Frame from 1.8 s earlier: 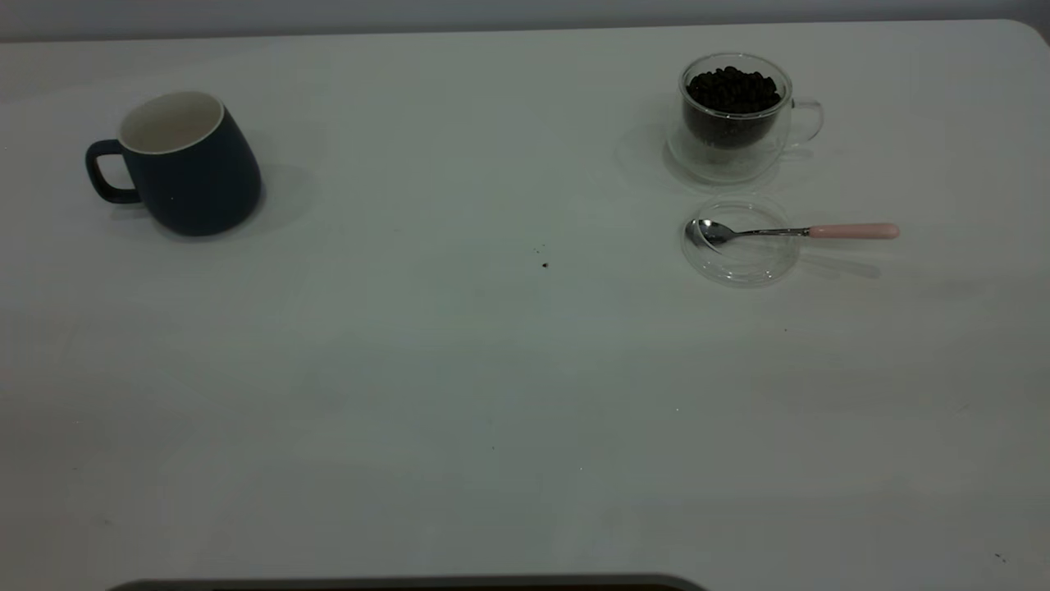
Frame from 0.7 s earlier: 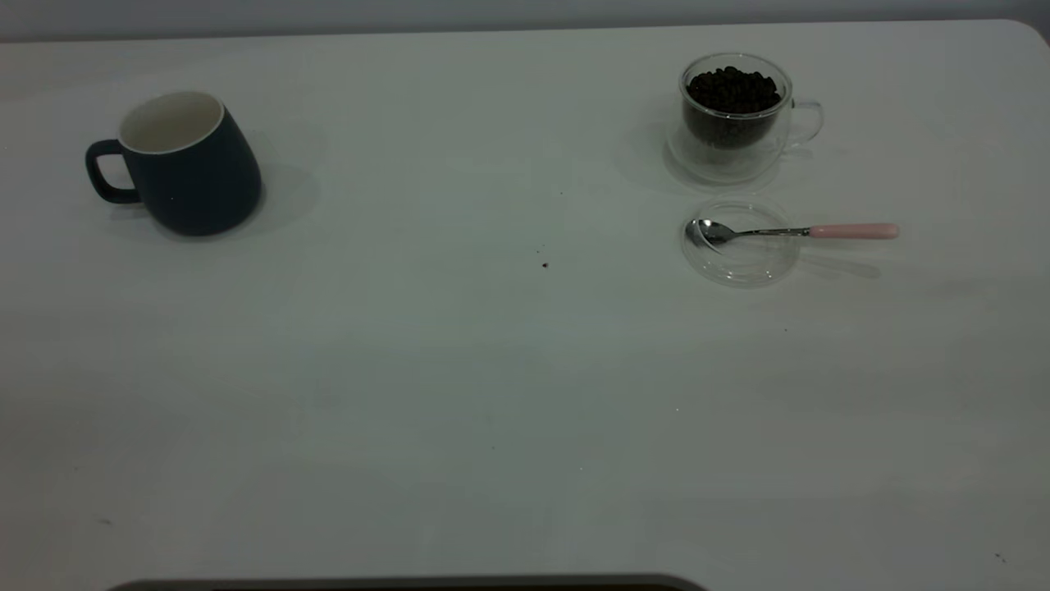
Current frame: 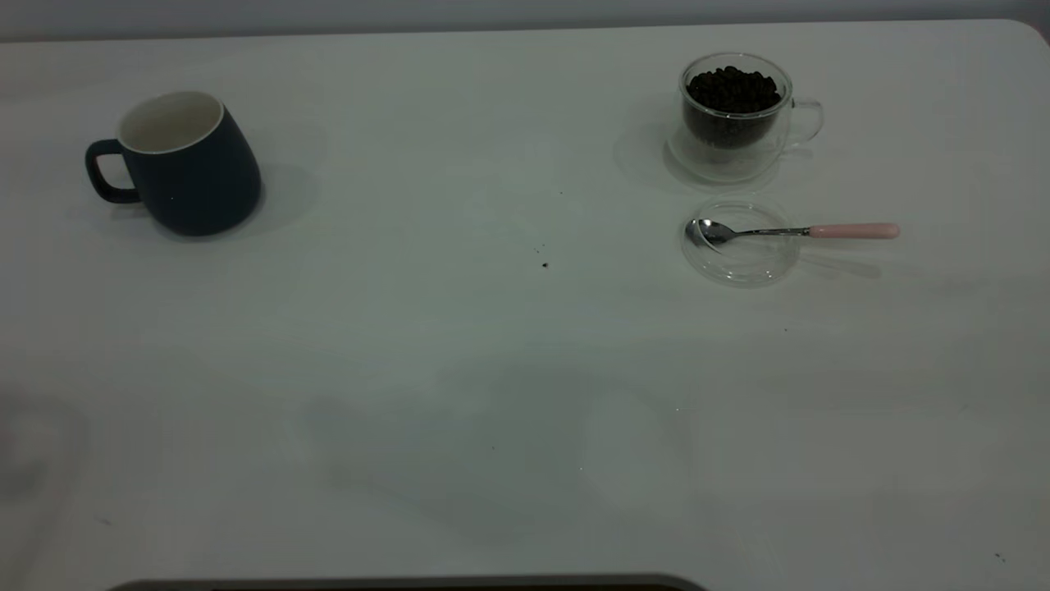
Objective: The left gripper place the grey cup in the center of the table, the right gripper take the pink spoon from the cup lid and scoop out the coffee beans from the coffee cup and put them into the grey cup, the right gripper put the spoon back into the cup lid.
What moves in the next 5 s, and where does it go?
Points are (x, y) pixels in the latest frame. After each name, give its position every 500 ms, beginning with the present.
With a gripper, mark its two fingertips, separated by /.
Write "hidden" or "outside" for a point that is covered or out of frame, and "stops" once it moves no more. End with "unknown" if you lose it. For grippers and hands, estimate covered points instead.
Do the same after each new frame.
dark grey mug: (184, 164) (184, 164) (184, 164) (193, 163) (275, 164) (416, 172) (459, 177) stops
robot's left gripper: outside outside outside (53, 128)/(67, 176) (190, 127)/(192, 178) (360, 127)/(355, 182) (325, 26)/(344, 87) outside outside outside outside

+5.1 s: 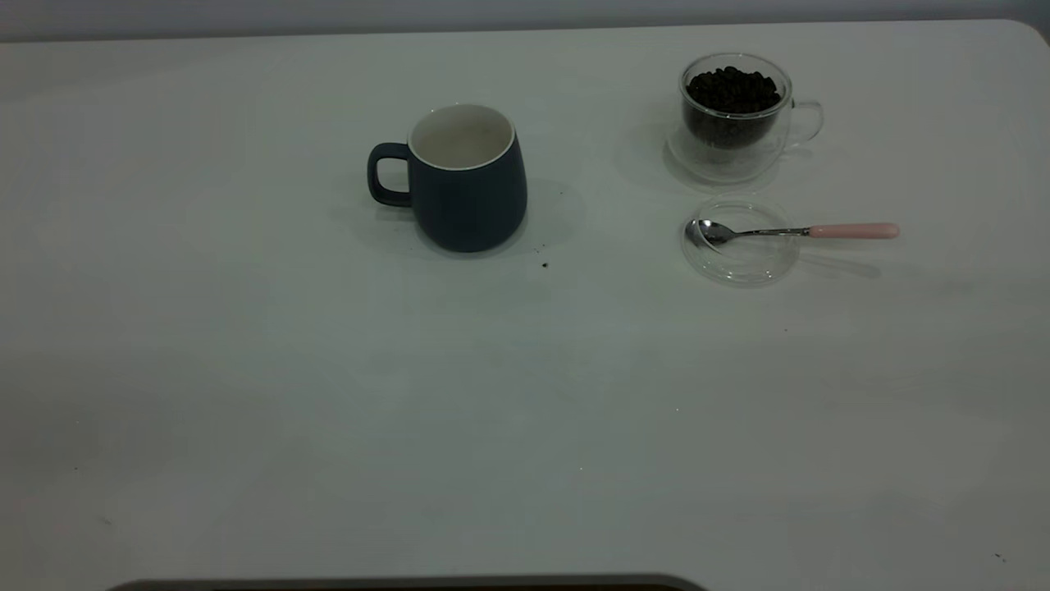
robot's right gripper: outside outside outside outside outside outside outside/(1024, 45) (927, 125)/(977, 182) (901, 215)/(941, 270) (893, 202)/(922, 254) (845, 198)/(872, 246)

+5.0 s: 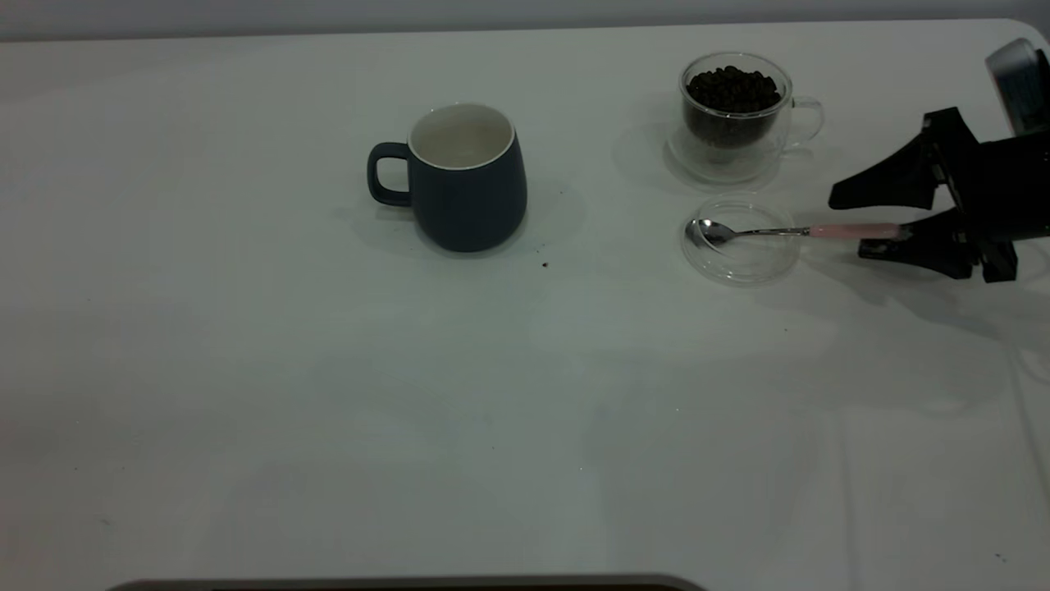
pink-handled spoon: (791, 231) (789, 227) (781, 225) (800, 98) (807, 68) (810, 63) (801, 74) (801, 75) (813, 64) (821, 56) (776, 40)
clear glass lid: (742, 241) (740, 240) (737, 240) (719, 242) stops
robot's right gripper: (840, 198)/(867, 246) (828, 190)/(850, 236) (834, 215)/(838, 223) (873, 106)/(878, 114) outside/(893, 4) (857, 40)/(864, 44) (842, 52)/(849, 58) (850, 69)/(855, 77) (857, 60)/(860, 70) (875, 51)/(877, 61) (843, 32)/(844, 43)

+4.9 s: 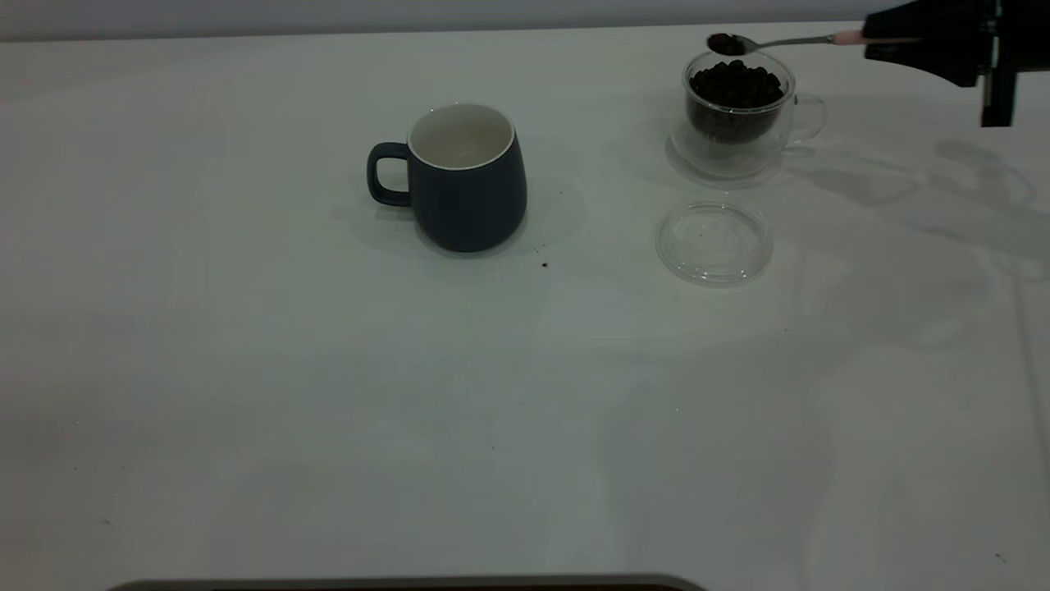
pink-handled spoon: (812, 39) (663, 43) (589, 52) (576, 66) (589, 87) (745, 149) (820, 196) (773, 221) (751, 226) (758, 239) (755, 236)
robot's right gripper: (869, 36)/(870, 47) (725, 33)/(727, 44) (608, 52)/(611, 63) (608, 73)/(613, 77) (622, 49)/(627, 53) (854, 115)/(859, 126) (879, 191)/(884, 201) (829, 211)/(833, 221) (800, 218)/(805, 228) (789, 199)/(816, 256) (828, 191)/(865, 241)

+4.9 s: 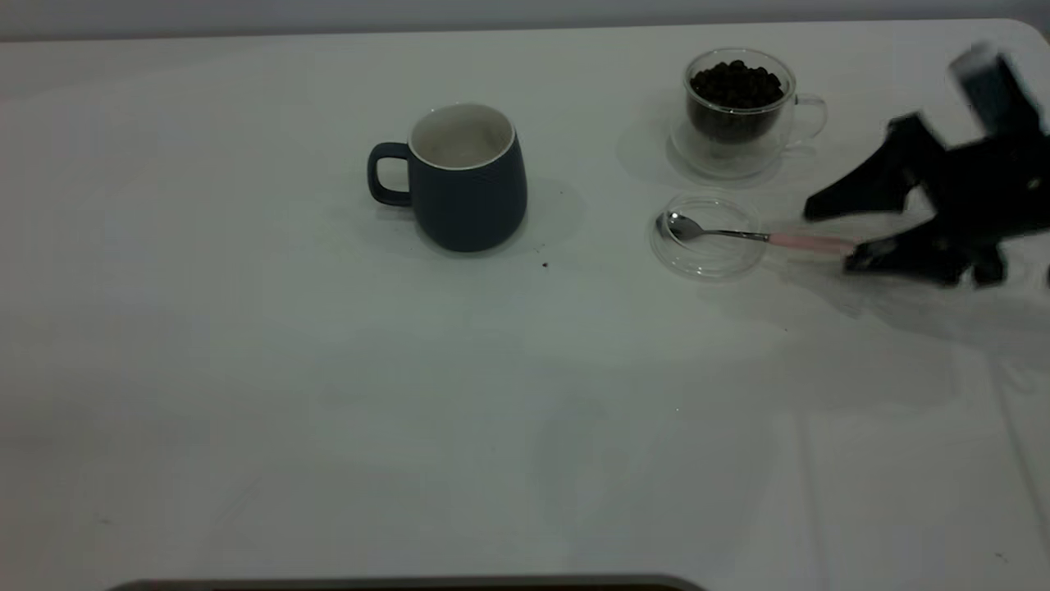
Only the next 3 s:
robot's right gripper: (808, 215)/(844, 266) (1002, 63)/outside outside outside outside outside outside

